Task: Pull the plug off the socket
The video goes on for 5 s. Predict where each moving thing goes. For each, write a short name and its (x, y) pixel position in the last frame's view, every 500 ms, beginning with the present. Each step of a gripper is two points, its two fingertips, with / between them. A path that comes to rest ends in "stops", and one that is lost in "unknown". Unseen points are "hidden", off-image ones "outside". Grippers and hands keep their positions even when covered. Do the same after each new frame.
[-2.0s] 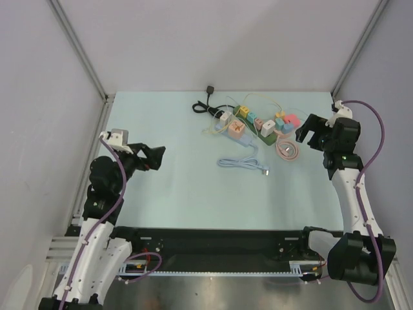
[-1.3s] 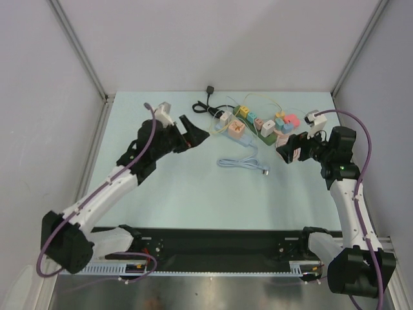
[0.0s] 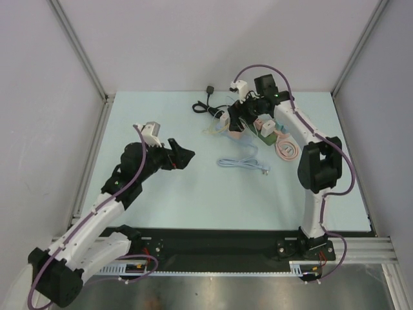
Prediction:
pink cube plug adapter: (237, 128) (237, 128) (237, 128) (235, 130) (229, 146) (225, 159) (224, 163) (224, 163) (223, 163) stops
white charger plug: (226, 118) (226, 118) (226, 118) (225, 119) (217, 134) (213, 147) (211, 150) (211, 149) (210, 148) (209, 147) (211, 145)
light blue power strip: (234, 134) (234, 134) (234, 134) (233, 135) (226, 152) (222, 165) (221, 169) (220, 170) (219, 170) stops
thin yellow cable: (236, 112) (236, 112) (236, 112) (236, 112) (229, 133) (226, 146) (225, 151) stops
robot's left gripper: (176, 151)/(193, 152) (168, 155)/(185, 157) (168, 160)/(185, 162) (170, 166)/(186, 166) (178, 168)/(192, 163) (189, 170)/(201, 164) (198, 168)/(207, 163) (200, 164)/(209, 158) (201, 163)/(208, 158) (204, 162)/(209, 158) (207, 159)/(210, 156)
robot's right gripper: (231, 129)/(242, 118) (231, 133)/(243, 121) (232, 138)/(242, 125) (232, 136)/(239, 127) (227, 152)/(233, 144) (226, 165)/(230, 157) (223, 167)/(227, 158) (223, 168)/(226, 158) (222, 168)/(226, 158) (220, 166)/(224, 157) (221, 164)/(227, 155)

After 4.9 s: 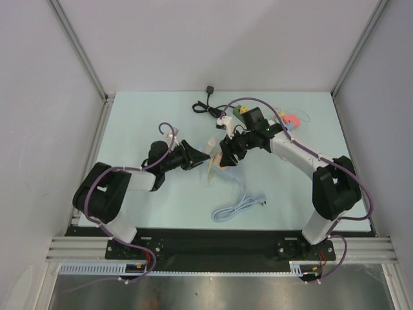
pink cube plug adapter: (221, 161) (228, 155) (235, 151) (240, 149) (241, 152) (235, 156) (230, 157) (228, 157) (222, 153) hidden (152, 121)
thin yellow cable: (225, 150) (229, 151) (239, 156) stops
robot's left gripper: (206, 159)/(209, 156) (208, 156)/(212, 154) (205, 157)/(209, 155) (198, 151)/(205, 147) (190, 141)/(202, 143) (202, 149)/(214, 169) (218, 147)/(228, 171) (227, 150)/(235, 169) (221, 148)/(229, 162) (170, 128)/(183, 128) (149, 124)/(160, 119)
robot's right gripper: (220, 164)/(226, 156) (225, 164)/(231, 156) (235, 153)/(243, 145) (241, 152)/(249, 143) (241, 157)/(246, 148) (235, 157)/(239, 151) (227, 163)/(230, 157) (224, 167)/(227, 160) (228, 163)/(234, 153) (244, 155)/(253, 143) (246, 155)/(255, 143)

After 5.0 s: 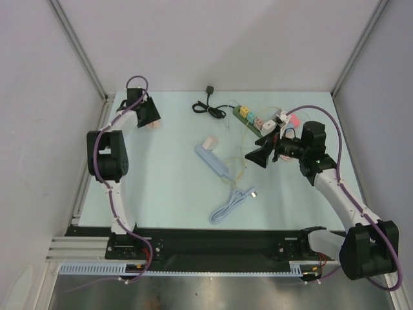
pink cube plug adapter: (152, 121) (140, 116) (137, 116) (137, 117) hidden hidden (139, 114) stops
robot's left gripper: (147, 123)/(159, 118) (134, 117)/(144, 110) (132, 122)/(141, 115) (128, 121)/(143, 111) (139, 120)/(154, 111) (151, 127)/(166, 119) (172, 129)/(188, 125) (192, 132)/(208, 137) (201, 130)/(216, 139) (206, 137)/(217, 147) (209, 142)/(214, 146)
robot's right gripper: (246, 155)/(255, 143) (248, 154)/(258, 141) (251, 151)/(260, 139) stops

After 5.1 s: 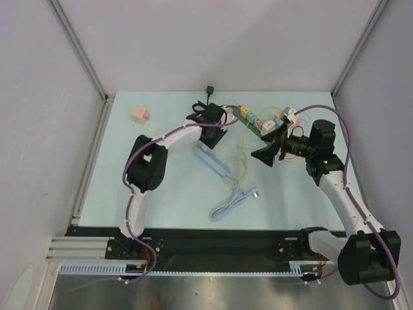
white charger plug: (208, 144) (216, 143) (230, 140) (236, 140) (235, 138) (231, 133) (195, 126) (160, 127) (145, 132) (140, 129) (139, 132)
light blue power strip: (212, 161) (222, 164) (235, 167) (242, 165) (245, 163) (249, 157) (250, 158) (250, 157) (251, 157) stops
thin yellow cable: (242, 154) (246, 160) (251, 167) (254, 168) (257, 168) (258, 165) stops
robot's left gripper: (209, 143)/(213, 147) (214, 138)/(219, 143) (231, 140)/(234, 147) (237, 138)/(240, 145) (236, 136)/(240, 143) (229, 130)/(234, 136) (188, 119)/(194, 121) (154, 131)/(157, 127) (143, 132)/(144, 127) (138, 130)/(139, 125) (137, 134)/(140, 123)
robot's right gripper: (252, 153)/(261, 138) (246, 156)/(254, 143) (239, 158)/(247, 151) (234, 159)/(237, 157) (237, 156)/(239, 155) (244, 153)/(246, 153) (244, 156)/(246, 155) (245, 155)/(247, 154) (246, 155)/(248, 153) stops

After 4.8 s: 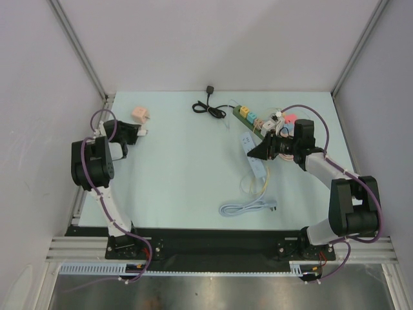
light blue power strip: (254, 155) (255, 154) (255, 153) (256, 151) (257, 148) (255, 145) (253, 144) (239, 145) (221, 137) (215, 138) (214, 143)
thin yellow cable: (261, 164) (262, 164) (262, 163) (262, 163) (261, 161) (259, 160) (256, 159) (248, 158) (235, 152) (229, 153) (227, 160)
robot's left gripper: (138, 133)/(139, 125) (132, 136)/(138, 121) (132, 142)/(143, 129) (191, 139)/(206, 136) (229, 159)/(244, 160) (245, 159)/(262, 161) (253, 158)/(263, 159) (235, 159)/(243, 159) (219, 150)/(227, 151) (210, 153)/(219, 157) (208, 158)/(216, 163)
robot's right gripper: (248, 153)/(250, 152) (249, 152)/(251, 151) (250, 151)/(252, 149) (250, 151)/(252, 150) (252, 146)/(255, 145) (250, 143)/(253, 143) (249, 143)/(252, 143) (244, 146)/(254, 142) (244, 156)/(250, 145) (237, 177)/(238, 156) (230, 174)/(226, 153)

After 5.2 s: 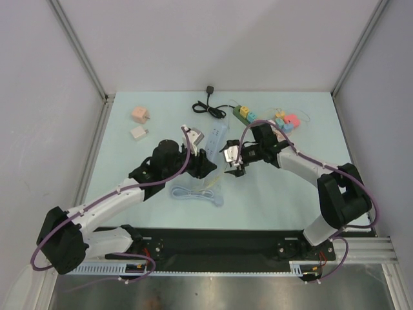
light blue power strip: (214, 145) (209, 144) (182, 135) (170, 124) (168, 112) (167, 102) (171, 103) (176, 105) stops
thin yellow cable: (226, 163) (225, 165) (223, 150) (225, 139) (230, 131) (234, 125) (236, 132) (237, 139) (241, 142) (244, 144) (248, 147)
robot's left gripper: (208, 160)/(216, 165) (206, 158)/(213, 163) (188, 153)/(196, 155) (165, 144)/(174, 143) (165, 133)/(174, 131) (168, 116)/(177, 113) (175, 111)/(183, 107) (182, 113)/(189, 108) (185, 111)/(190, 104) (183, 112)/(188, 105) (181, 112)/(190, 103)
robot's right gripper: (224, 172)/(219, 153) (219, 169)/(217, 162) (224, 158)/(224, 158) (258, 134)/(258, 134) (270, 126)/(270, 126) (293, 114)/(293, 114) (291, 116)/(291, 116) (244, 142)/(244, 142) (247, 138)/(247, 138) (266, 127)/(266, 127) (251, 136)/(251, 136)

